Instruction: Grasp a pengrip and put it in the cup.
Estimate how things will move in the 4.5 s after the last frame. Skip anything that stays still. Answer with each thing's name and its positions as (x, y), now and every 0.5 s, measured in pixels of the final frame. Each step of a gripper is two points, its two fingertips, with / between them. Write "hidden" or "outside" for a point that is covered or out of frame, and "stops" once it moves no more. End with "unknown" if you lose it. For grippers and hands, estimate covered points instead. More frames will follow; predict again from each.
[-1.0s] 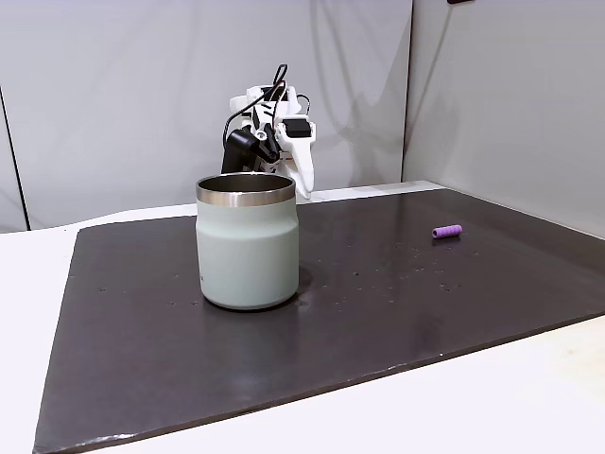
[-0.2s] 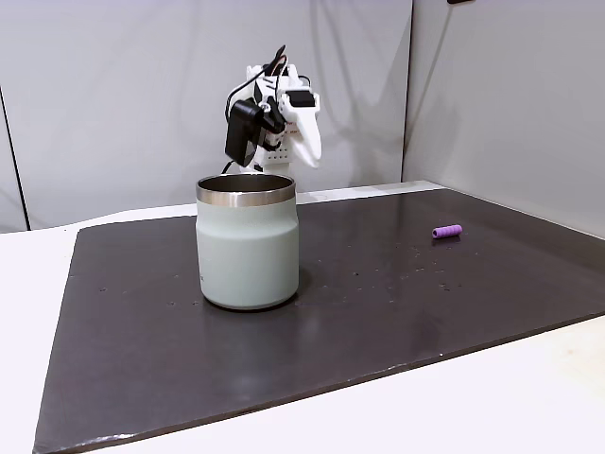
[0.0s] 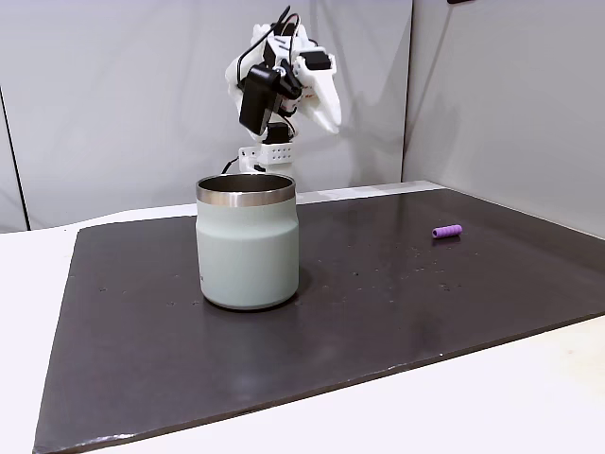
purple pen grip: (447, 231) (447, 231) (447, 231) (447, 231) (447, 231) (441, 231) (431, 171) (372, 166) (312, 160) (252, 154)
white robot gripper: (335, 132)/(338, 125) (399, 131)/(405, 128) (434, 170)/(441, 170) (443, 204)/(463, 208) (440, 226)/(460, 236) (436, 229)/(445, 236) (428, 170)/(436, 175) (369, 165)/(374, 169) (310, 159)/(312, 164) (251, 153)/(251, 158)

